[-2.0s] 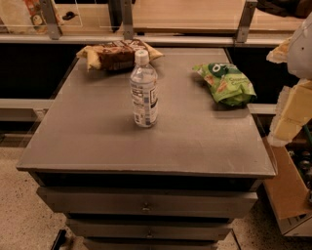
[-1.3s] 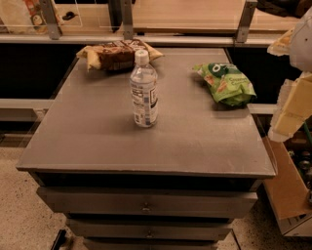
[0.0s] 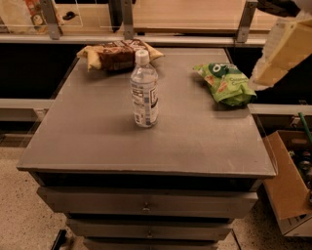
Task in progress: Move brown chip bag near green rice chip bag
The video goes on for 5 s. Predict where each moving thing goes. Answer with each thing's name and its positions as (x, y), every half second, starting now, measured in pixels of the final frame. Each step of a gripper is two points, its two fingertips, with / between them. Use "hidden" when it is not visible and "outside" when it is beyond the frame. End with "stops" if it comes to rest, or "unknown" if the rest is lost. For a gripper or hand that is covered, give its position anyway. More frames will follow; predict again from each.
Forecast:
robot gripper: (255, 86)/(258, 0) (241, 70)/(246, 0) (234, 70)/(236, 0) (208, 78)/(212, 0) (195, 79)/(198, 0) (190, 77)/(190, 0) (192, 74)/(187, 0) (189, 75)/(177, 0) (185, 75)/(169, 0) (178, 75)/(162, 0) (172, 75)/(155, 0)

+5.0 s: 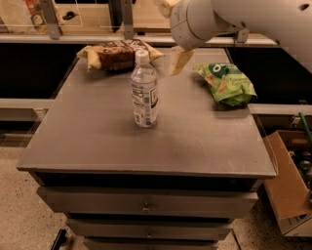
brown chip bag: (118, 56) (118, 56) (118, 56) (118, 56) (118, 56) (118, 56) (118, 56) (117, 55) (114, 54) stops
robot gripper: (172, 75)/(155, 0) (163, 77)/(147, 4) (158, 79)/(143, 9) (156, 75)/(141, 10) (152, 72)/(135, 11) (146, 70)/(127, 13) (140, 67)/(118, 14) (135, 65)/(117, 21) (127, 60)/(116, 32) (121, 52)/(117, 37) (120, 49)/(117, 40)

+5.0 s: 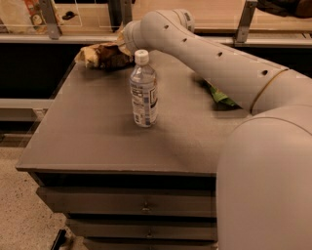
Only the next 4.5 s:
brown chip bag: (112, 55) (122, 55) (136, 54) (151, 54) (163, 57) (176, 60) (184, 61) stops
robot gripper: (120, 49)/(117, 40) (130, 47)/(128, 39) (144, 45)/(142, 37) (159, 45)/(158, 36) (171, 47)/(170, 39) (182, 49)/(181, 41) (192, 51)/(191, 42) (195, 52)/(194, 44) (196, 53)/(195, 44) (195, 61)/(194, 38)

